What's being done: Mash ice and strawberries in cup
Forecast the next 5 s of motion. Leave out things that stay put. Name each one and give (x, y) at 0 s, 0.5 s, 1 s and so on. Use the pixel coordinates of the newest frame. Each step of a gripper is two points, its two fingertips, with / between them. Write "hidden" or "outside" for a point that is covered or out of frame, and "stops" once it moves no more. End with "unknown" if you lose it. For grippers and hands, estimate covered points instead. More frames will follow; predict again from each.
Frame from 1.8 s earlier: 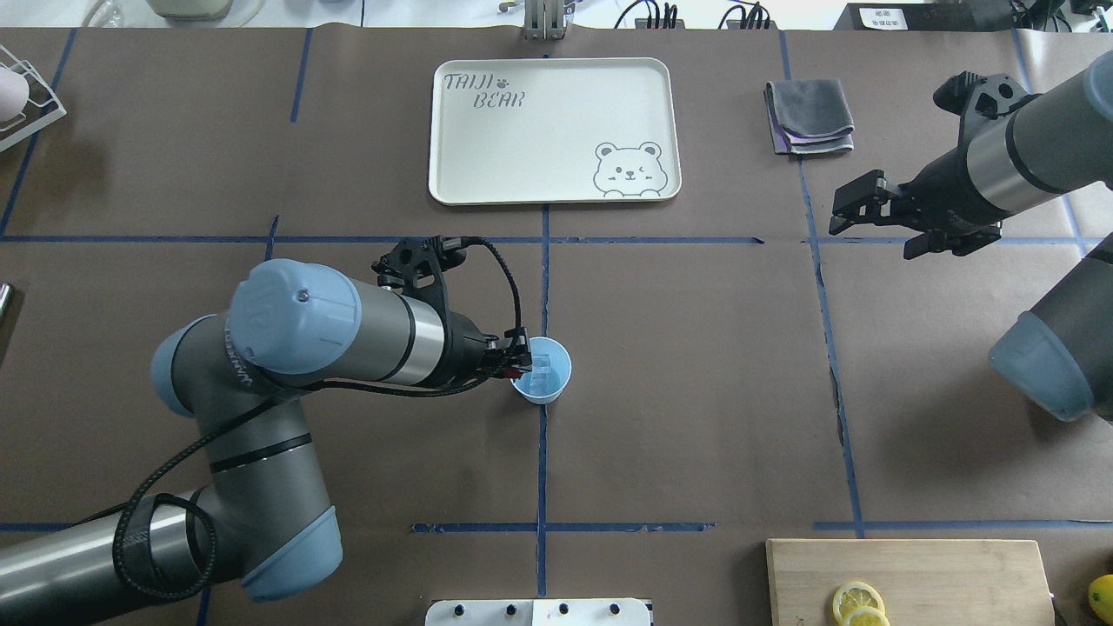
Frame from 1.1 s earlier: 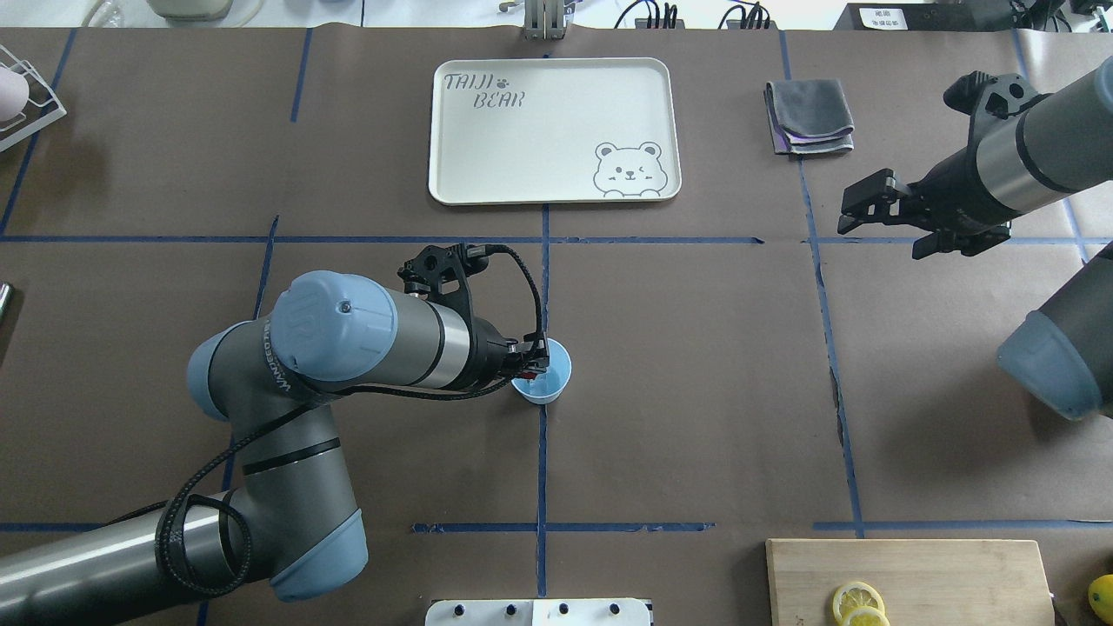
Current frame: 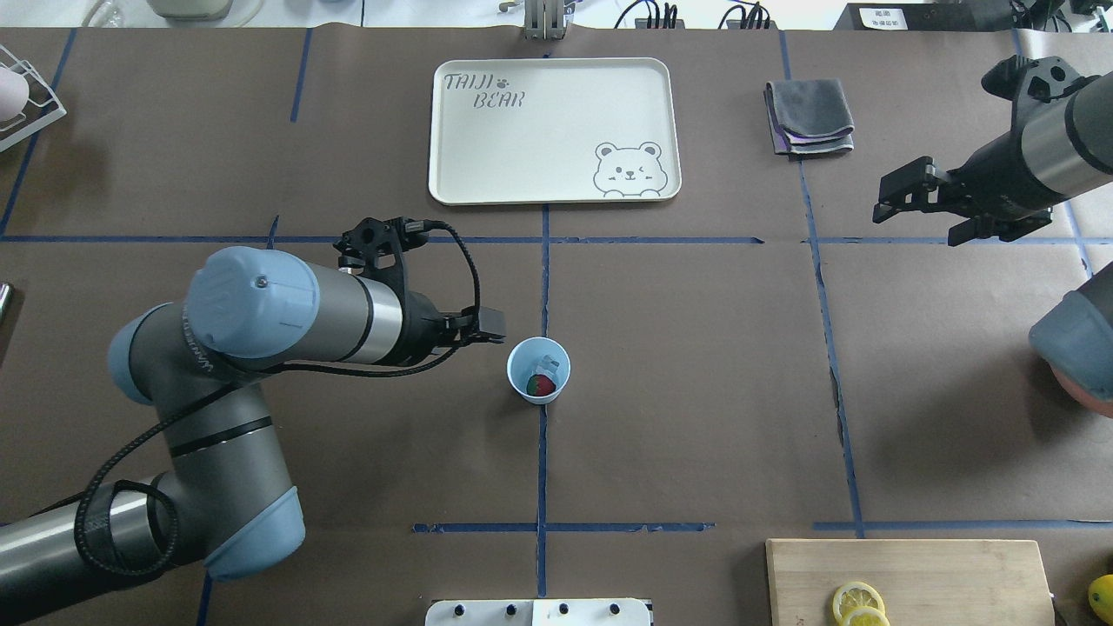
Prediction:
steel muddler with black tip: (3, 299) hidden hidden (3, 299) (3, 299) (3, 299) (3, 299) (3, 300) (24, 303) (56, 307) (148, 310)
robot's left gripper: (436, 344)/(494, 335) (253, 321)/(309, 325) (14, 305)/(72, 319) outside outside/(1, 313) outside/(10, 308) outside/(23, 316) outside/(24, 321) outside/(17, 324) (32, 296)/(49, 297) (206, 264)/(220, 271)
robot's right gripper: (882, 216)/(951, 237) (953, 210)/(1024, 225) (1006, 196)/(1077, 206) stops

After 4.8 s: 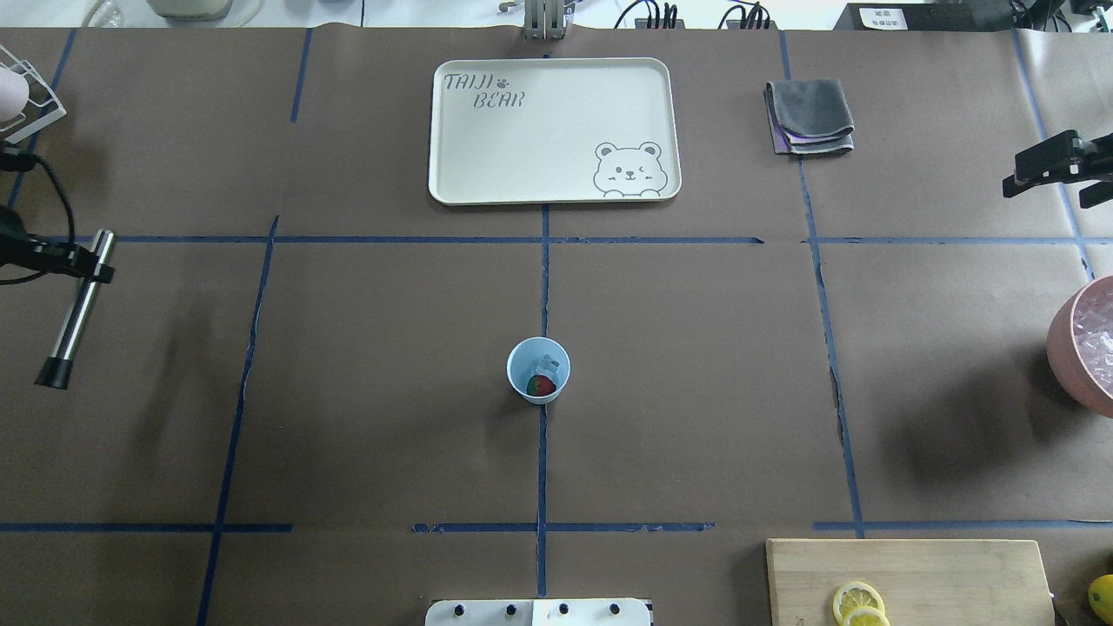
steel muddler with black tip: (77, 309) (275, 311) (462, 303) (548, 292) (547, 310) (548, 328) (546, 336) (548, 339) (550, 316) (546, 260) (486, 237)
robot's left gripper: (133, 269)/(149, 273) (379, 279)/(391, 290) (532, 251)/(547, 268) (562, 248)/(579, 267) (564, 267)/(580, 287) (562, 288)/(577, 307) (558, 299)/(572, 317) (559, 306)/(573, 324) (573, 278)/(588, 297) (559, 209)/(576, 228) (504, 177)/(522, 193)

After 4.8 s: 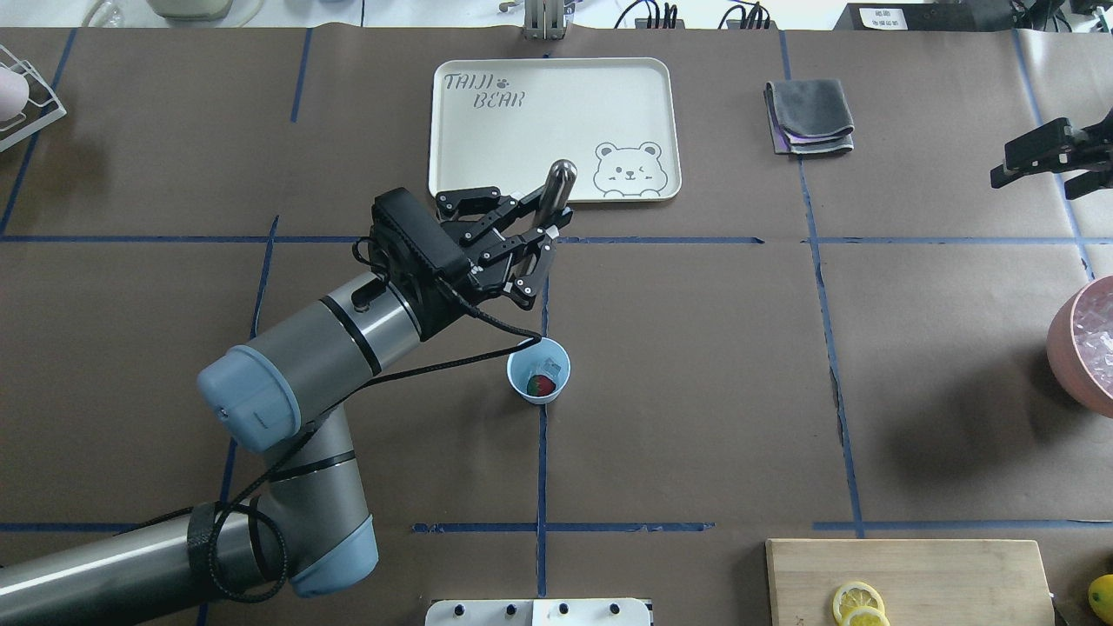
steel muddler with black tip: (541, 235) (389, 241) (238, 247) (96, 259) (7, 299) (4, 293) (3, 298) (3, 301) stops
robot's left gripper: (530, 180)/(548, 197) (434, 177)/(450, 192) (256, 172)/(273, 182) (81, 241)/(100, 245) (5, 298)/(26, 300) outside/(14, 314) outside/(15, 317) outside/(14, 319) outside/(14, 320) outside/(15, 320) outside/(30, 318)

